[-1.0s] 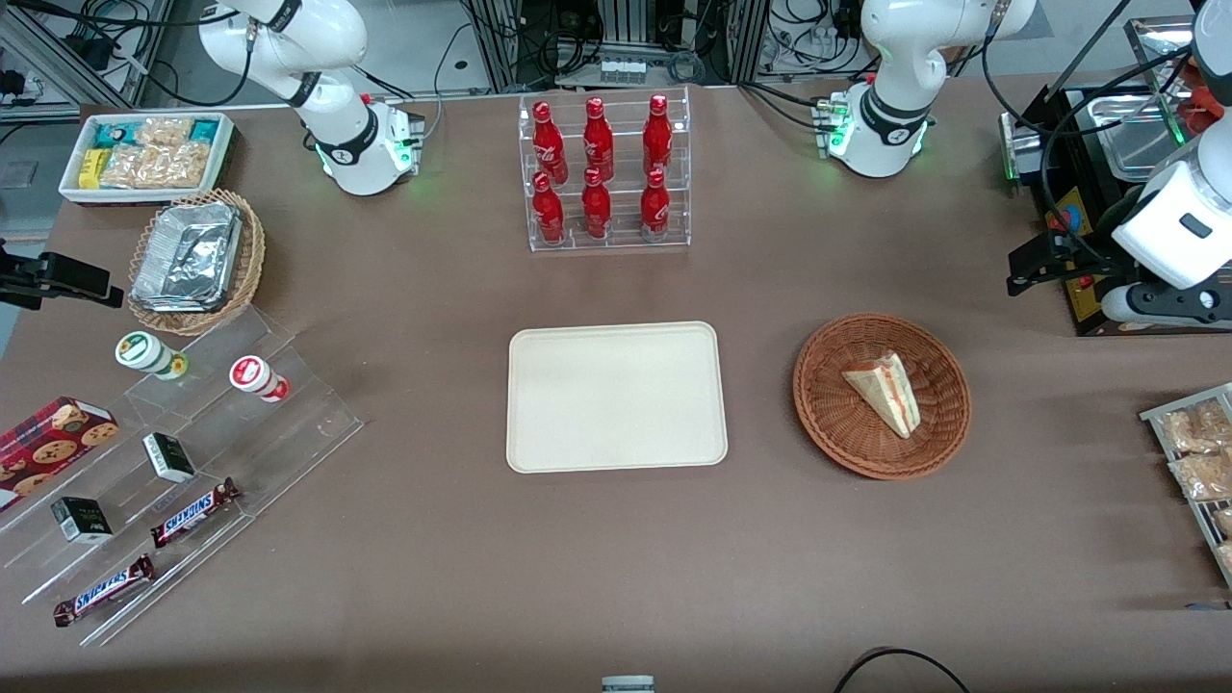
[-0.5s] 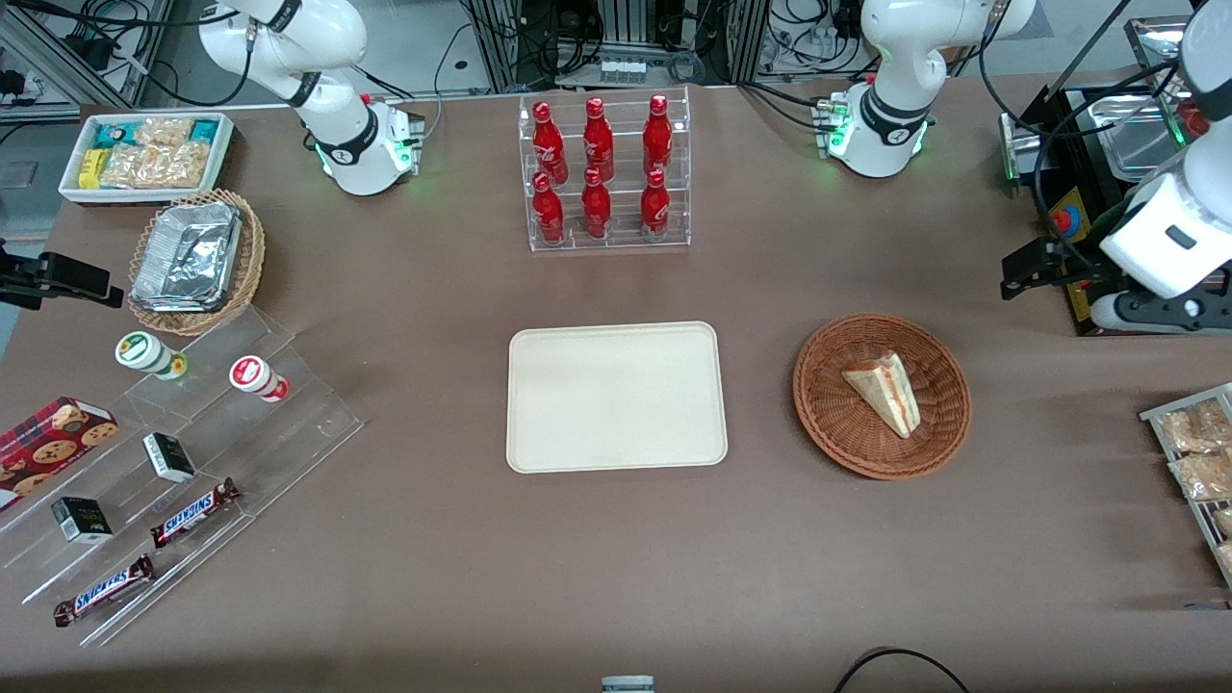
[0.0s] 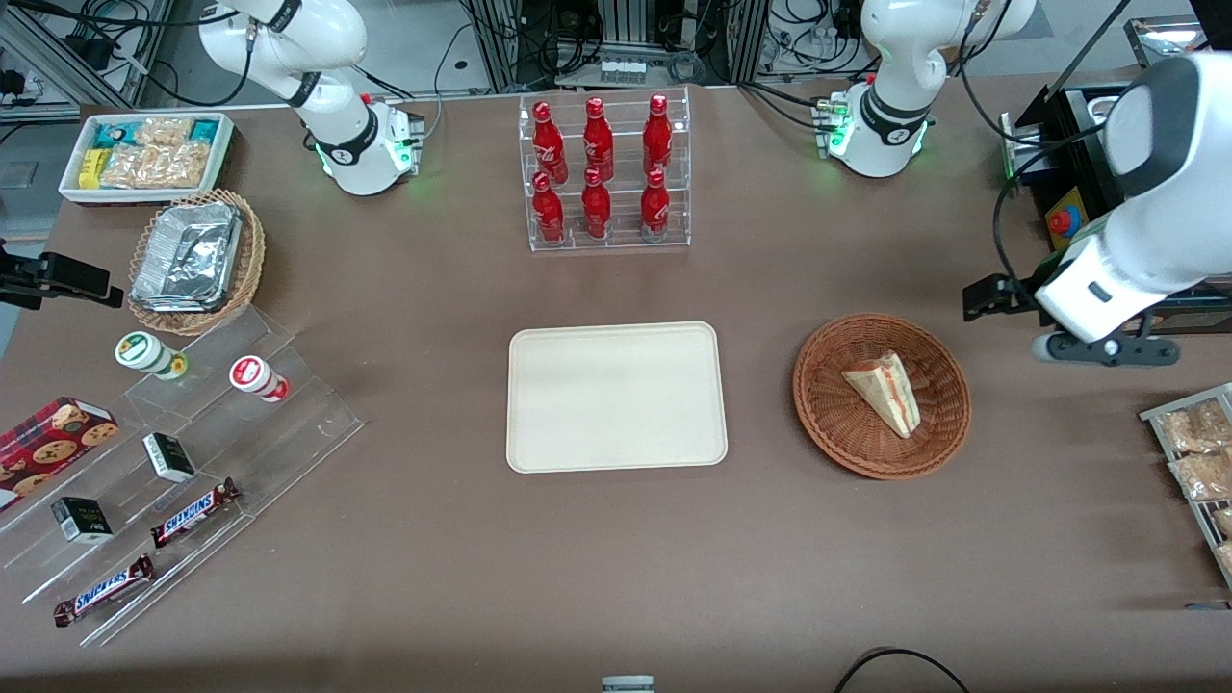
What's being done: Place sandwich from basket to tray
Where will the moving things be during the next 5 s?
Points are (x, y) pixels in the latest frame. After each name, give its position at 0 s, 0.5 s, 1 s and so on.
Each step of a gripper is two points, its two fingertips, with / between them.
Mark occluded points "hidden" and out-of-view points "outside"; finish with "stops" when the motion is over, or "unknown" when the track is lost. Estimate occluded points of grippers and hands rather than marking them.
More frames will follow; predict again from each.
triangular sandwich: (886, 393) (886, 393) (886, 393) (886, 393) (886, 393) (886, 393) (886, 393) (886, 388) (872, 382) (766, 376) (658, 380)
gripper: (967, 315)/(1036, 319) (934, 342)/(996, 344) (914, 359)/(969, 347) (891, 371)/(938, 346) (883, 381)/(924, 351) (870, 391)/(907, 360) (865, 391)/(896, 365) (876, 377)/(888, 368) (875, 361)/(884, 356) (758, 346)/(769, 344) (651, 358)/(661, 356)

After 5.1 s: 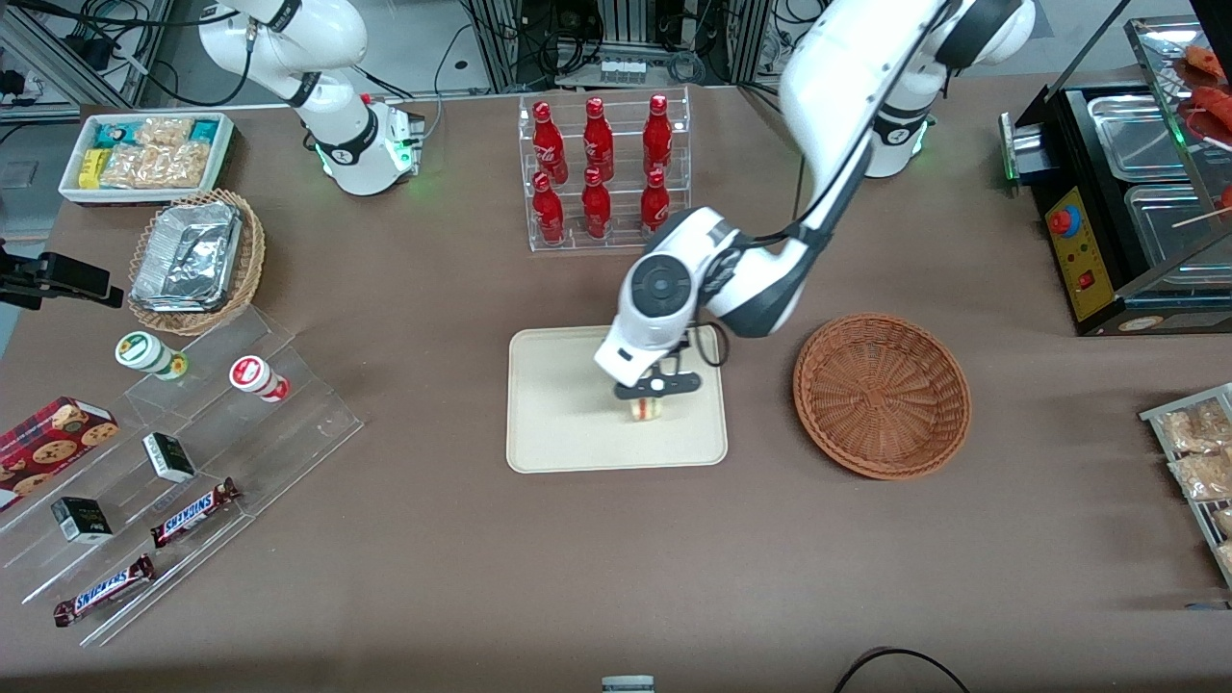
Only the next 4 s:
triangular sandwich: (643, 381) (622, 400) stops
gripper: (640, 357)/(650, 356) (616, 381)/(626, 379) (613, 383)/(623, 381) (605, 380)/(624, 376) (581, 390)/(631, 378) (581, 384)/(635, 370) (681, 400)/(737, 380) (803, 384)/(865, 372) (929, 340)/(999, 342)

